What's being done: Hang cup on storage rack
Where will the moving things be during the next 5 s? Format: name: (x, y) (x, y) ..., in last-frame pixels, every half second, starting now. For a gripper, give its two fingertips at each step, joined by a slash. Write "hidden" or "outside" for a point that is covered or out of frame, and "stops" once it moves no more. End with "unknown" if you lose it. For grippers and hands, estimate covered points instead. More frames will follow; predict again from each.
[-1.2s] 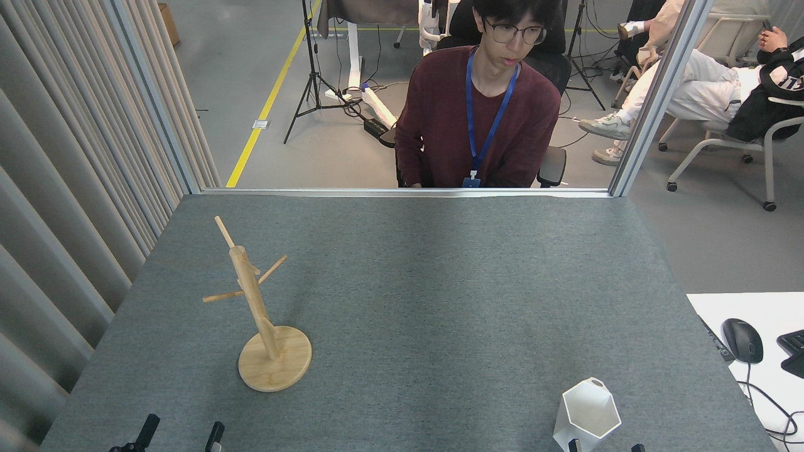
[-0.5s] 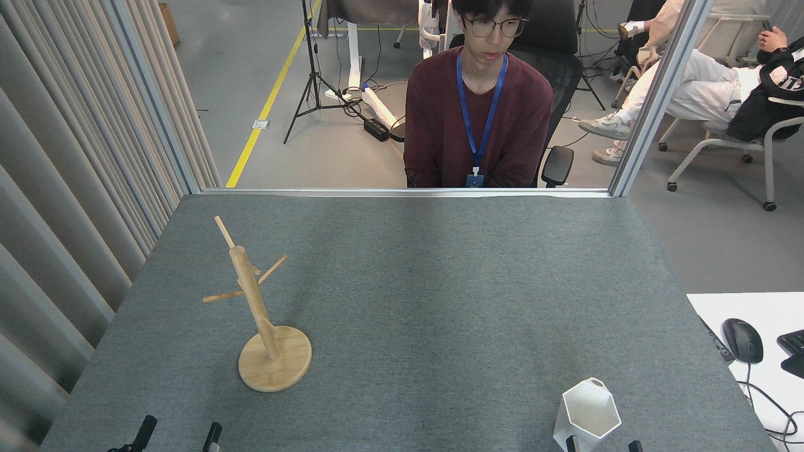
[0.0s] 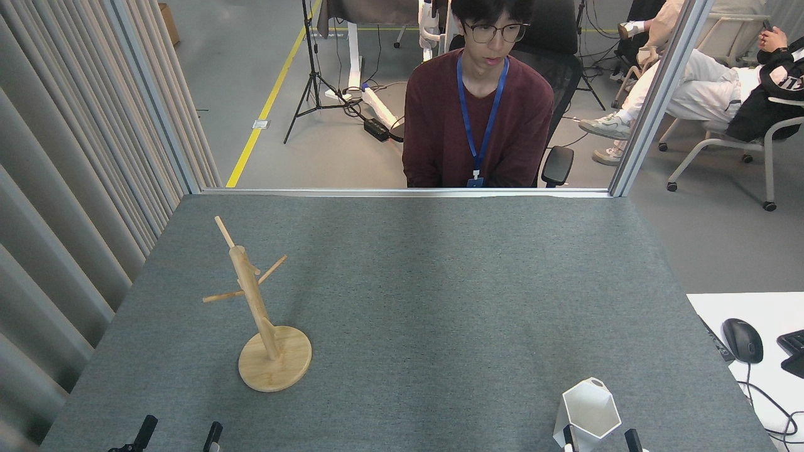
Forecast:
white hexagonal cup: (587, 417) (587, 417) (587, 416) (556, 395) (483, 350) (395, 379) (356, 411) (345, 421) (346, 416) (330, 408) (273, 390)
robot's left gripper: (156, 414)/(216, 419) (156, 414)/(216, 419) (156, 414)/(215, 419) (169, 409)/(227, 416) (320, 418)/outside (335, 415)/outside (336, 405)/(386, 444) (350, 400)/(380, 423) (353, 396)/(377, 414) (349, 390)/(374, 407) (275, 379)/(301, 391)
robot's right gripper: (625, 427)/(568, 426) (625, 417)/(568, 417) (615, 407)/(563, 406) (603, 382)/(569, 383) (488, 337)/(453, 348) (402, 366)/(365, 385) (364, 397)/(327, 422) (368, 415)/outside (376, 395)/(312, 440) (568, 365)/(508, 362) (649, 443)/(586, 437)

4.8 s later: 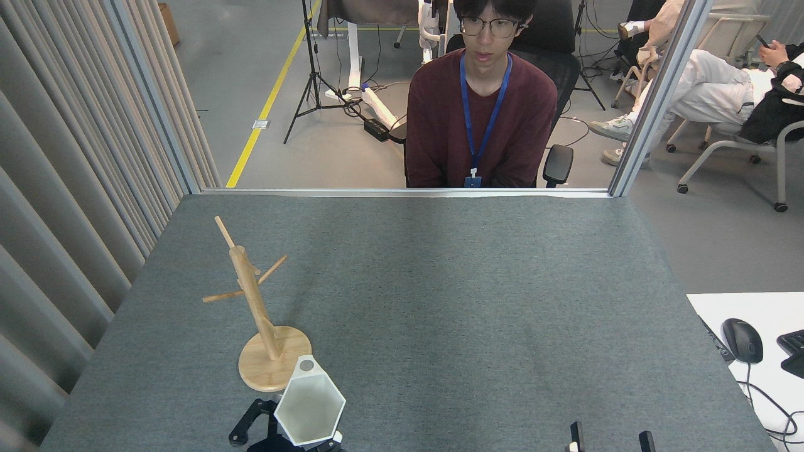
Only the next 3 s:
white hexagonal cup: (309, 402) (229, 374) (198, 340) (209, 328) (227, 322) (236, 325) (239, 328)
robot's left gripper: (315, 382)/(340, 397) (229, 356)/(257, 364) (183, 321)/(212, 326) (188, 313)/(217, 318) (205, 308)/(261, 324) (217, 330)/(272, 349) (160, 402)/(220, 412)
robot's right gripper: (637, 427)/(574, 421) (649, 444)/(585, 438) stops

